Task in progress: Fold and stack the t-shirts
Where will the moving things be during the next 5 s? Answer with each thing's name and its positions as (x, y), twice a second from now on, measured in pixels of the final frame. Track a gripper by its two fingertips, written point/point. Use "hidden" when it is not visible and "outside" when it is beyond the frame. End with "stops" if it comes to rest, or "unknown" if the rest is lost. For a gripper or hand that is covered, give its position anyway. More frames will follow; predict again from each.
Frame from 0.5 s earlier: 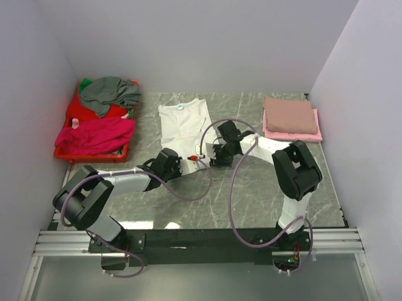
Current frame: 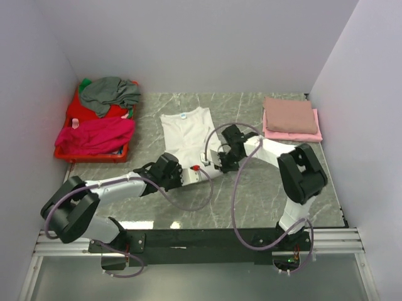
white t-shirt: (190, 144) (194, 145) (198, 146) (199, 138) (201, 130) (201, 125) (201, 122) (202, 120) (203, 120) (209, 120) (216, 120)
robot's left gripper: (178, 180)/(178, 180) (183, 194)/(183, 194) (175, 140)/(175, 140) (176, 129)/(176, 129) (179, 118)/(179, 118) (179, 110)/(179, 110) (175, 98)/(184, 106) (132, 78)/(151, 78) (136, 124)/(153, 124) (127, 141)/(147, 143) (127, 141)/(146, 143)
robot's right gripper: (224, 172)/(224, 171) (235, 186)/(235, 186) (219, 134)/(219, 134) (222, 126)/(222, 126) (222, 111)/(222, 111) (224, 112)/(224, 112) (224, 107)/(232, 101) (224, 112)/(238, 108) (219, 120)/(232, 122) (216, 127)/(218, 127) (230, 119)/(230, 119)

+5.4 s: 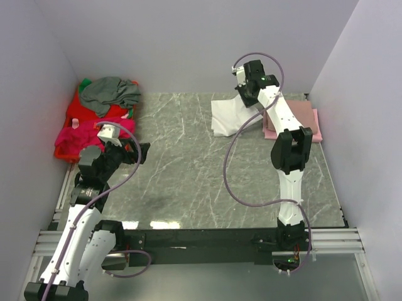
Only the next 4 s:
white t-shirt: (236, 116) (249, 113) (260, 110) (267, 107) (275, 105) (282, 104) (286, 108) (290, 112) (290, 112)
robot's right gripper: (249, 104)/(249, 104) (263, 98)/(263, 98) (273, 92)/(273, 92) (281, 89)/(281, 89) (292, 82)/(292, 82) (298, 83)/(298, 83) (305, 91)/(305, 91) (307, 98)/(311, 96) (287, 111)/(305, 104)

